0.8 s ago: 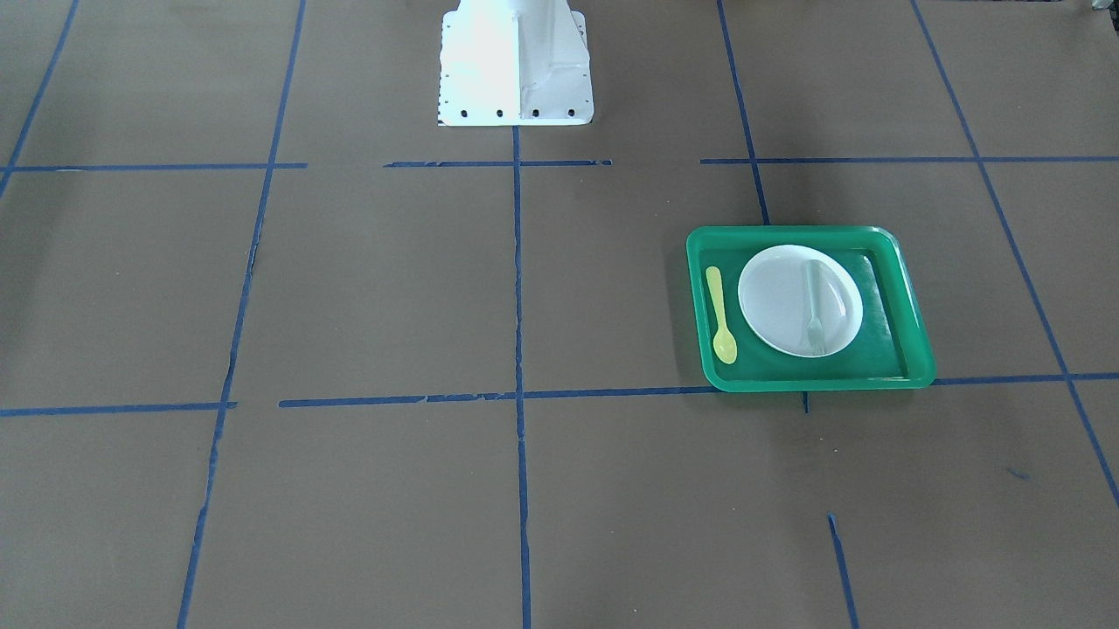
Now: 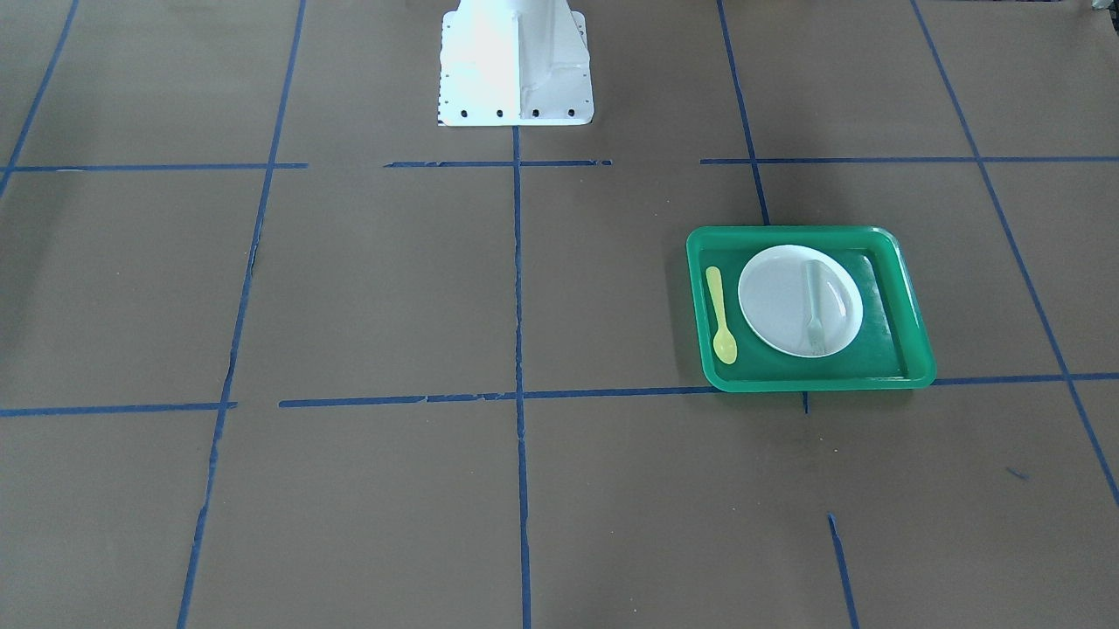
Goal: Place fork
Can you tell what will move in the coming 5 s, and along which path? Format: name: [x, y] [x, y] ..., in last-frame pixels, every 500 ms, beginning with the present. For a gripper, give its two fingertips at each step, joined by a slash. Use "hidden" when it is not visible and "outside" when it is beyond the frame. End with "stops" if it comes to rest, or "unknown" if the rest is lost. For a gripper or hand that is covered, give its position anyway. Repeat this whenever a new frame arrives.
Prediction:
pale translucent plastic fork: [813, 304] [813, 304] [813, 304] [813, 304] [813, 304] [813, 304] [814, 305] [815, 307] [819, 309] [836, 310] [853, 311]
robot's left gripper: outside [1082, 263]/[1012, 248] [943, 288]/[879, 278] [878, 301]/[819, 293] [849, 297]/[796, 288] [838, 295]/[790, 286] [834, 294]/[787, 286] [822, 295]/[795, 290] [819, 294]/[799, 291] [805, 282]/[791, 279] [838, 279]/[825, 277]

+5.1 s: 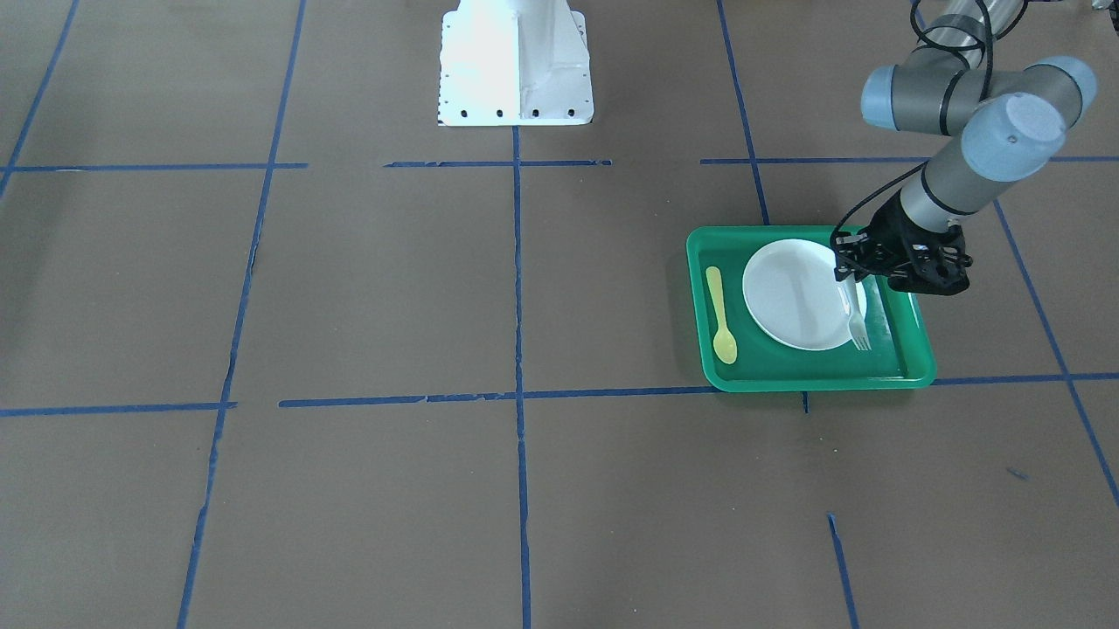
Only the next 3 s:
pale translucent plastic fork: [855, 311] [888, 320] [911, 327] [899, 328] [887, 328] stops
robot's left gripper: [849, 282]/[835, 280] [894, 295]/[880, 295] [897, 296]/[884, 297] [894, 296]/[879, 296] [913, 290]/[866, 290] [1003, 281]/[942, 275] outside

